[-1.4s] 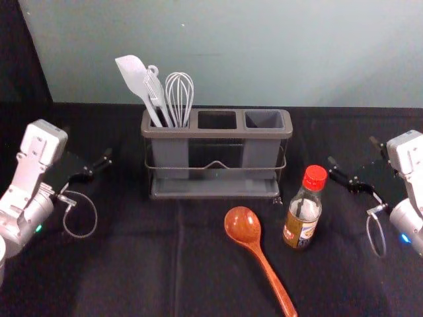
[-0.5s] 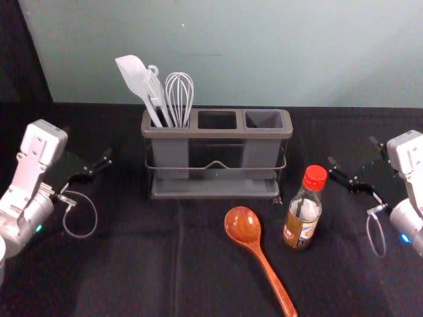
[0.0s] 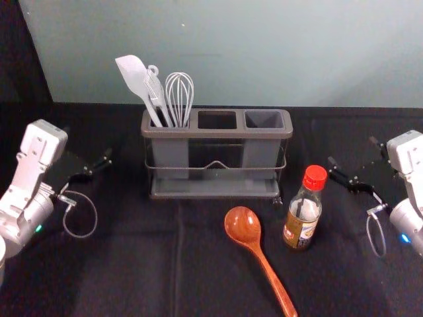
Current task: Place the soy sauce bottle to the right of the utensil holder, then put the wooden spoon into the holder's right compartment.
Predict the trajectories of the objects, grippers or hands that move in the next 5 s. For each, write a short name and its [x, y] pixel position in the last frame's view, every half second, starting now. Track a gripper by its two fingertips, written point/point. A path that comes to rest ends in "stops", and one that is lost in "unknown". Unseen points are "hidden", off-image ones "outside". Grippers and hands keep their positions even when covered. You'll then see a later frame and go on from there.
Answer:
robot's right gripper: [331, 162]/[369, 142] [331, 162]/[369, 142] [331, 162]/[369, 142] [331, 162]/[369, 142] [345, 168]/[385, 147] [372, 195]/[413, 173] [358, 215]/[394, 190] [319, 212]/[351, 184] [289, 190]/[322, 163] [285, 189]/[319, 163] [287, 189]/[318, 165]

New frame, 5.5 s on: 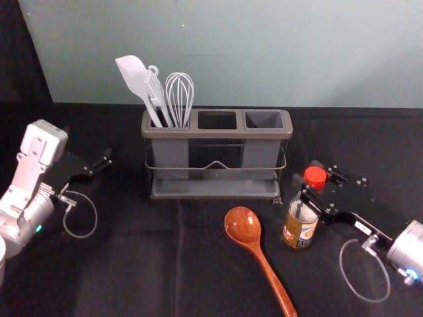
soy sauce bottle with red cap: [304, 211] [315, 191] [327, 171] [322, 159] [312, 155] [307, 154] [302, 153] stops
robot's right gripper: [295, 181]/[311, 168] [316, 167]/[330, 157] [334, 138]/[348, 131] [321, 123]/[335, 117] [312, 120]/[325, 115] [306, 117]/[320, 112] [300, 117]/[319, 110] [303, 111]/[338, 99] [304, 115]/[341, 97] [260, 184]/[293, 157] [243, 228]/[273, 199]

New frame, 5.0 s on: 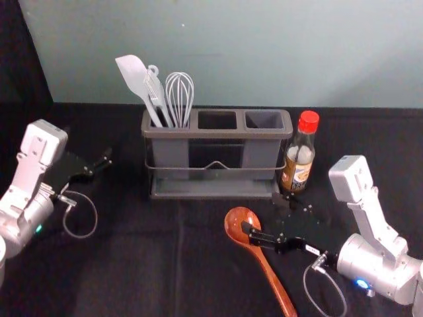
wooden spoon: [258, 254] [258, 254] [258, 254] [258, 254] [258, 254] [258, 254] [258, 254] [258, 254] [258, 254] [258, 253] [266, 244]
robot's right gripper: [243, 228]/[273, 199] [244, 226]/[273, 197] [243, 239]/[272, 209] [241, 241]/[271, 214] [231, 237]/[261, 212] [227, 237]/[258, 212] [224, 237]/[255, 213] [223, 237]/[254, 213] [223, 239]/[254, 215] [224, 237]/[250, 217] [228, 233]/[253, 209]

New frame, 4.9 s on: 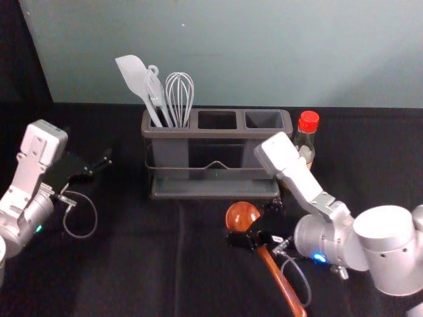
wooden spoon: [262, 250] [284, 221] [301, 199] [310, 188] [315, 183] [292, 142] [279, 84] [266, 51] [262, 68] [264, 98] [267, 115]
robot's right gripper: [226, 234]/[252, 212] [242, 209]/[269, 181] [277, 163]/[312, 137] [284, 156]/[322, 131] [286, 156]/[323, 131] [261, 120]/[298, 91] [248, 58]/[288, 26] [236, 26]/outside [232, 35]/[271, 8] [238, 69]/[275, 45] [243, 85]/[279, 62]

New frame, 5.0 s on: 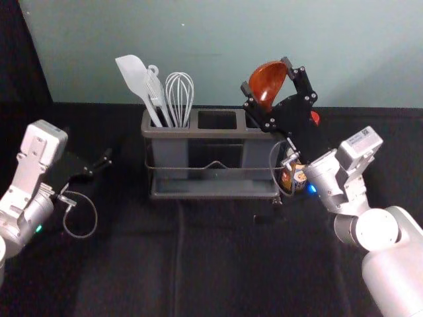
wooden spoon: [267, 115] [257, 119] [252, 120] stops
robot's right gripper: [243, 85]/[279, 62] [254, 61]/[301, 35] [328, 26]/[386, 8] [368, 40]/outside [356, 77]/[407, 62] [329, 121]/[367, 97] [335, 128]/[368, 99] [339, 122]/[379, 103] [335, 128]/[373, 111] stops

